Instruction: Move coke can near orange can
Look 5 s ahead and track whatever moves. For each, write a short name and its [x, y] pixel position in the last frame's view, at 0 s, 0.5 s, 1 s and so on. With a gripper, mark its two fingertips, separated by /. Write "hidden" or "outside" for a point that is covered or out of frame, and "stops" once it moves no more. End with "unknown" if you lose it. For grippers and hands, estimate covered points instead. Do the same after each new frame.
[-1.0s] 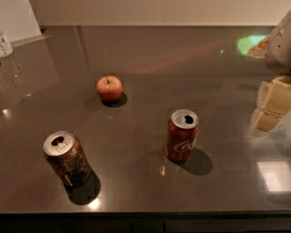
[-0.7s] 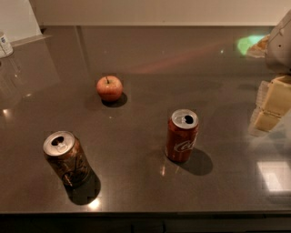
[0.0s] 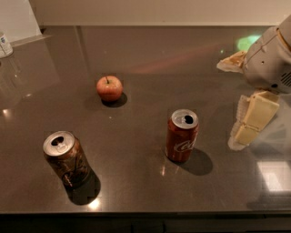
red Coca-Cola can: [182, 136] [182, 136] [182, 136] [179, 135] [169, 134] [160, 133] [140, 137] [120, 147] [106, 154] [104, 153] [102, 153]
robot gripper: [218, 66]/[232, 147] [196, 79]/[211, 160] [182, 93]/[196, 164] [171, 104]/[183, 162] [161, 106]/[170, 154] [152, 108]/[157, 147] [130, 113]/[135, 150] [111, 124]/[115, 162] [95, 131]/[100, 169] [93, 130]/[98, 169] [91, 130]/[96, 169]

